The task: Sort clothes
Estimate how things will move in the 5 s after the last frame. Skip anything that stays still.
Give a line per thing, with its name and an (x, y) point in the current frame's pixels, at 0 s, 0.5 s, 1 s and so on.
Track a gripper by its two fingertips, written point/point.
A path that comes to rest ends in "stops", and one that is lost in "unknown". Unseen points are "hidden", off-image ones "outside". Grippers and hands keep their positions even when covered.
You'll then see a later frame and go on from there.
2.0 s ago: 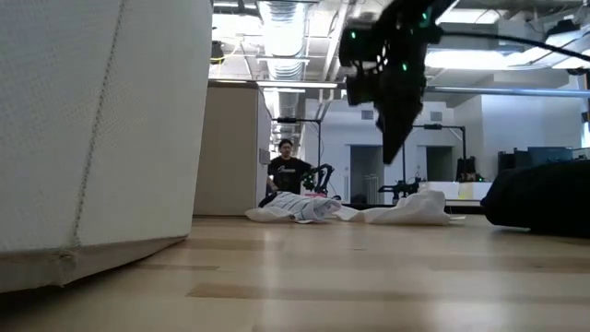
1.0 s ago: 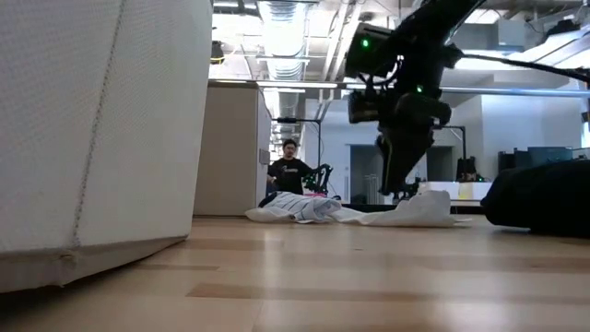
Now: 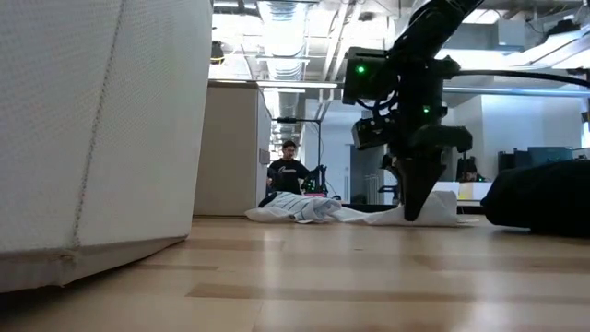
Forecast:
long white sock: (412, 211) (363, 155) (313, 79) (263, 4) (271, 9) (291, 8) hidden hidden hidden hidden hidden
robot's right gripper: (414, 214)/(413, 214) (369, 111)/(369, 111) outside outside outside outside outside (335, 72)/(332, 76) (325, 127)/(325, 128) (325, 160)/(327, 159) (322, 221)/(325, 215)

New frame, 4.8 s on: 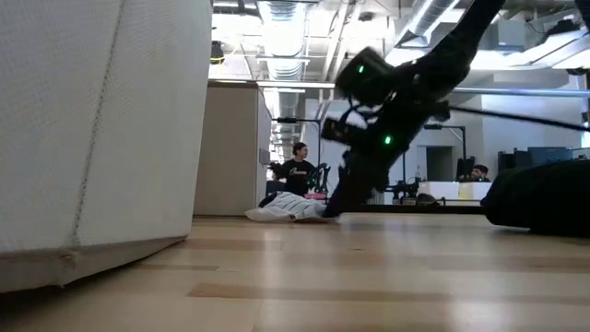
striped sock with dark toe: (299, 206) (295, 204) (305, 163) (310, 99) (306, 17) (293, 2) hidden hidden (290, 2) (266, 5) (224, 24)
robot's left gripper: (92, 11)/outside outside outside outside outside outside outside outside outside outside (230, 15)/(230, 15)
robot's right gripper: (328, 212)/(331, 206) (321, 216)/(322, 214) (322, 194)/(323, 194) (332, 81)/(331, 81) (326, 15)/(326, 16) outside outside outside outside outside (326, 9)/(322, 22)

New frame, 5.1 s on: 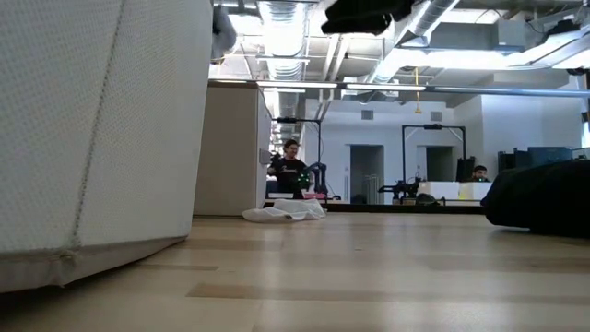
short white sock: (286, 212) (286, 212) (286, 212) (286, 212) (286, 212) (286, 212) (286, 212) (286, 212) (285, 212) (285, 210) (300, 199)
robot's left gripper: (222, 27)/(222, 27) (197, 74)/(197, 74) (178, 116)/(178, 116) (174, 111)/(174, 109) (170, 61)/(170, 61) outside outside outside outside outside outside
robot's right gripper: (329, 15)/(325, 29) (333, 24)/(329, 38) (333, 23)/(330, 39) (328, 66)/(326, 76) (324, 82)/(323, 89) (319, 128)/(322, 130) (316, 177)/(319, 174) (311, 171)/(316, 169) (302, 162)/(307, 162) (296, 219)/(303, 215) (309, 187)/(309, 186)

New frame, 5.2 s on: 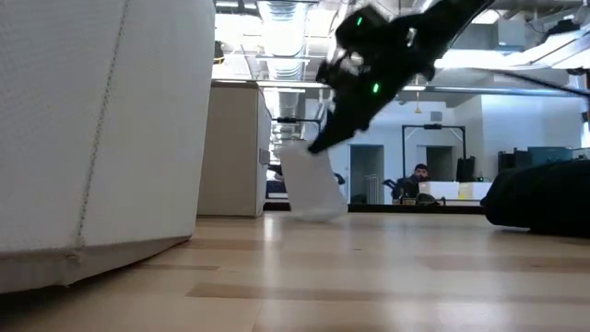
short white sock: (312, 182) (322, 111) (316, 44) (281, 1) (307, 1) (300, 2) hidden hidden hidden hidden hidden
robot's left gripper: outside outside outside outside outside outside outside outside outside outside (15, 59)/outside
robot's right gripper: (313, 156)/(313, 156) (326, 75)/(326, 75) (331, 1)/(331, 1) outside outside outside outside outside/(338, 4) (433, 92)/(421, 103) (524, 117)/(518, 119) outside

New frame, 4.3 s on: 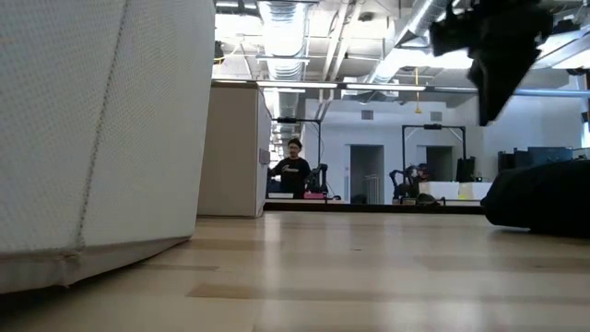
rolled black garment: (549, 199) (549, 199) (549, 199) (546, 199) (540, 200) (534, 200) (523, 201) (512, 201) (505, 201) (500, 200) (478, 181)
white fabric bin: (100, 129) (105, 131) (110, 132) (111, 128) (110, 121) (109, 114) (105, 130) (114, 150) (139, 162) (157, 162) (170, 163)
robot's left gripper: outside (18, 45)/(11, 43) (18, 42)/outside (46, 34)/outside (39, 9)/outside outside outside outside outside (175, 25)/(134, 10) (182, 26)/(140, 8)
robot's right gripper: (486, 116)/(479, 120) (577, 127)/(568, 128) outside outside outside outside (569, 193)/(569, 193) (532, 192)/(531, 192) (522, 191)/(521, 192) (513, 190)/(512, 190) (505, 188)/(504, 188)

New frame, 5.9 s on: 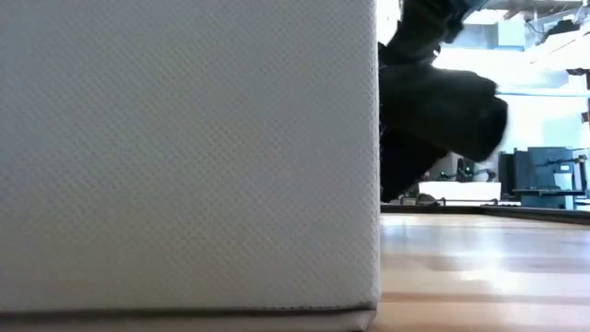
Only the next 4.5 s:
robot's left gripper: (183, 65)/(148, 53) (183, 66)/(147, 56) (198, 47)/(165, 37) outside outside (146, 8)/(123, 0) (144, 11)/(121, 3) (142, 14)/(120, 5) (140, 17)/(118, 9) (139, 18)/(117, 10)
robot's right gripper: (377, 74)/(377, 76) outside (274, 46)/(274, 48) (281, 28)/(281, 31) outside outside (214, 68)/(214, 69) (223, 102)/(227, 111) (241, 23)/(242, 43) (290, 17)/(285, 41)

